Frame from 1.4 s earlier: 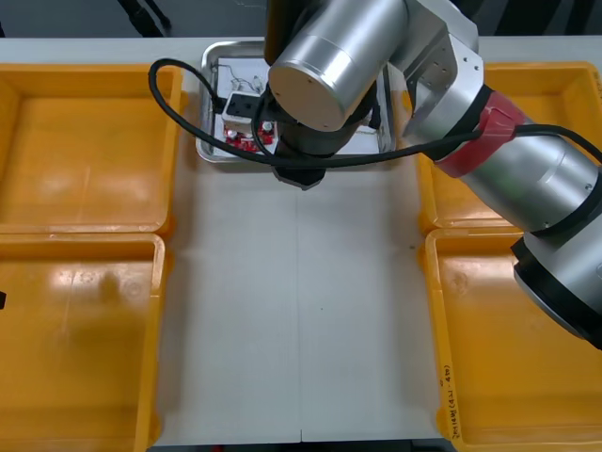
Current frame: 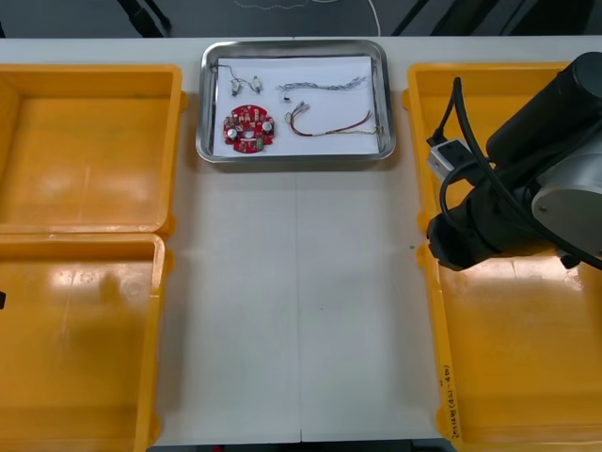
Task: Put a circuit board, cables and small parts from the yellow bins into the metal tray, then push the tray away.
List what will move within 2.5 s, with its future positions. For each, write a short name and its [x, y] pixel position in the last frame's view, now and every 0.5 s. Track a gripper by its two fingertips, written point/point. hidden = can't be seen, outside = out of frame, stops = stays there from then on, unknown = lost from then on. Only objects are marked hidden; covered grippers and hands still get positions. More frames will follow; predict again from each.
robot's right gripper: [431, 252]/[462, 238] [472, 268]/[505, 263] [492, 284]/[526, 282] stops

